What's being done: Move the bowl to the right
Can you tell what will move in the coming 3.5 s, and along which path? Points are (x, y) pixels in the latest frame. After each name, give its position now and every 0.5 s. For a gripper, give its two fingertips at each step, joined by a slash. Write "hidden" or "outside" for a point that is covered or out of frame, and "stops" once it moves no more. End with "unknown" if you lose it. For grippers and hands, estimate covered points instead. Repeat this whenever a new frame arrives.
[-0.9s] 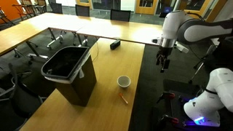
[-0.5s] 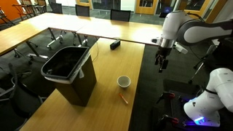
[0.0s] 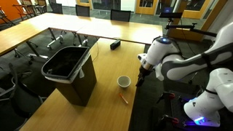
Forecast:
small white bowl: (124, 82) (124, 82) hidden hidden hidden hidden (129, 75) (130, 74)
gripper: (139, 77)/(137, 86) (128, 80)/(123, 88) (122, 85)/(117, 93) (123, 84)/(118, 91) (121, 86)/(120, 88) (124, 81)/(123, 81) (127, 77)/(126, 77) (128, 76)/(126, 78)

